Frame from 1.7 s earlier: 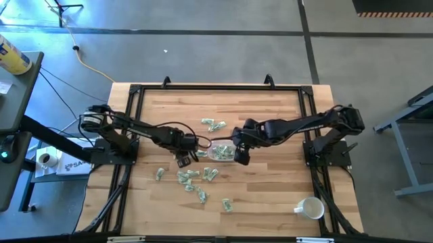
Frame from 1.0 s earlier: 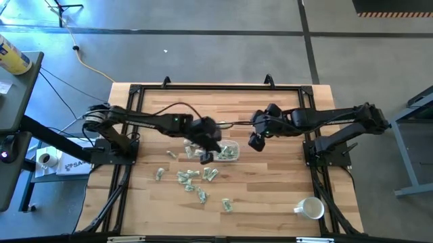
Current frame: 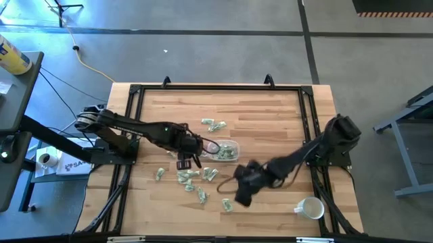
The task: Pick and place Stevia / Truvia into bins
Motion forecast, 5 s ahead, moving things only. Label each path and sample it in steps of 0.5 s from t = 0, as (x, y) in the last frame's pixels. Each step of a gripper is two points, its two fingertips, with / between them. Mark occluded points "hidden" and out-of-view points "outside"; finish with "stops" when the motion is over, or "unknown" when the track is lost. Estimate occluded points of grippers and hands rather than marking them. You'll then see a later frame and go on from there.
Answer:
robot's left gripper: (190, 144)/(190, 151) (187, 143)/(187, 151) (186, 143)/(186, 151) (186, 143)/(186, 151) (187, 143)/(187, 151) (185, 143)/(186, 151) (186, 143)/(186, 151) (183, 142)/(184, 150) (170, 143)/(172, 150) (171, 139)/(173, 145) (190, 119)/(192, 124)
robot's right gripper: (236, 192)/(241, 179) (230, 206)/(235, 192) (227, 208)/(230, 193) (238, 190)/(245, 179) (234, 189)/(244, 181) (235, 187)/(244, 181) (236, 187)/(243, 182) (238, 185)/(242, 182) (233, 156)/(233, 156) (227, 135)/(227, 135) (226, 128)/(233, 120)

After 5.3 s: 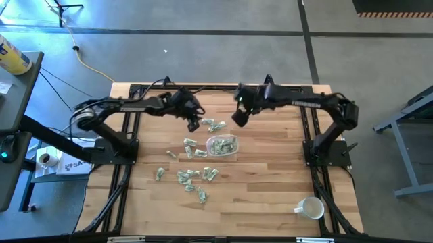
robot's left gripper: (200, 113)/(202, 119) (202, 109)/(205, 114) (198, 107)/(201, 112) (199, 107)/(201, 112) (200, 106)/(203, 110) (202, 106)/(205, 111) (202, 105)/(205, 110) (204, 110)/(205, 115) (207, 114)/(208, 121) (209, 116)/(209, 124) (208, 118)/(208, 122)
robot's right gripper: (239, 115)/(247, 107) (239, 129)/(244, 125) (231, 140)/(234, 138) (226, 132)/(229, 131) (234, 136)/(235, 136) (227, 141)/(227, 141) (225, 139)/(225, 139) (225, 136)/(225, 135) (237, 131)/(242, 122) (240, 131)/(245, 120) (242, 127)/(246, 117)

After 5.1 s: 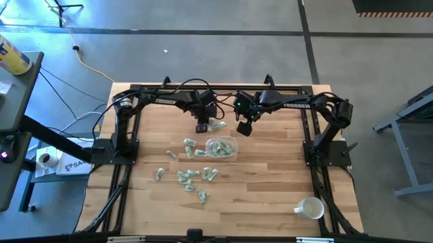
green sweetener packet: (208, 122) hidden hidden hidden hidden (220, 145) stops
green sweetener packet: (214, 128) hidden hidden hidden hidden (214, 128) (214, 128) (209, 129) (201, 132) stops
robot's left gripper: (208, 118)/(208, 121) (206, 115)/(206, 115) (217, 133)/(217, 134) (222, 144)/(222, 146) (223, 128)/(226, 136) (221, 117)/(223, 123) (221, 121)/(223, 126) (217, 125)/(218, 128) (214, 125)/(214, 125) (226, 143)/(227, 144) (206, 123)/(210, 133)
robot's right gripper: (242, 127)/(246, 117) (242, 119)/(248, 109) (252, 116)/(261, 107) (254, 137)/(260, 126) (253, 130)/(260, 119) (253, 116)/(262, 108) (255, 110)/(265, 104) (255, 110)/(265, 104) (255, 112)/(264, 104) (256, 121)/(264, 112) (255, 119)/(262, 110)

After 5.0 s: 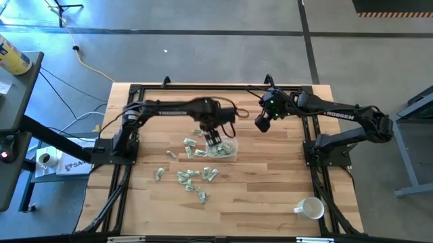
green sweetener packet: (199, 132) hidden hidden hidden hidden hidden hidden hidden hidden hidden (221, 147)
robot's left gripper: (206, 123)/(210, 133) (193, 125)/(192, 131) (198, 128)/(198, 135) (196, 128)/(197, 135) (202, 128)/(202, 129) (224, 148)/(224, 148) (226, 144)/(226, 144) (225, 145)/(225, 146) (220, 142)/(220, 145) (214, 139)/(215, 148) (195, 134)/(193, 141)
robot's right gripper: (255, 119)/(262, 110) (257, 114)/(265, 106) (259, 108)/(268, 100) (258, 107)/(268, 100) (258, 117)/(266, 109) (259, 129)/(267, 119) (259, 129)/(267, 119) stops

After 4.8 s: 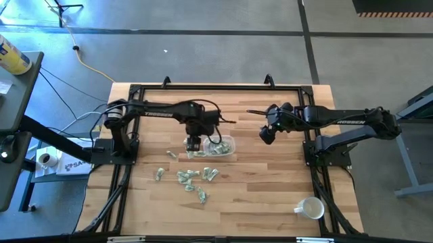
green sweetener packet: (190, 142) (191, 142) (191, 142) hidden hidden hidden hidden hidden (214, 142) stops
robot's left gripper: (197, 133)/(196, 142) (191, 140)/(189, 145) (190, 137)/(190, 137) (222, 140)/(222, 140) (218, 144)/(218, 146) (219, 138)/(219, 145) (214, 140)/(214, 146) (209, 138)/(210, 144) (179, 144)/(181, 149) (190, 150)/(188, 156) (191, 149)/(188, 154)

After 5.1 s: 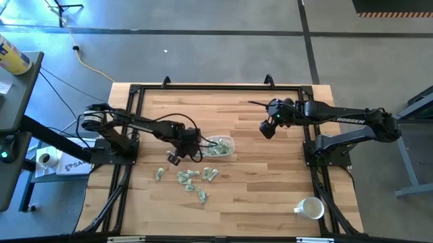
robot's left gripper: (192, 150)/(189, 155) (190, 150)/(189, 151) (203, 143)/(203, 143) (214, 144)/(214, 146) (199, 141)/(196, 151) (199, 147)/(194, 155) (201, 150)/(198, 156) (193, 150)/(193, 150) (215, 137)/(215, 137) (227, 138)/(227, 138) (226, 140)/(225, 143)

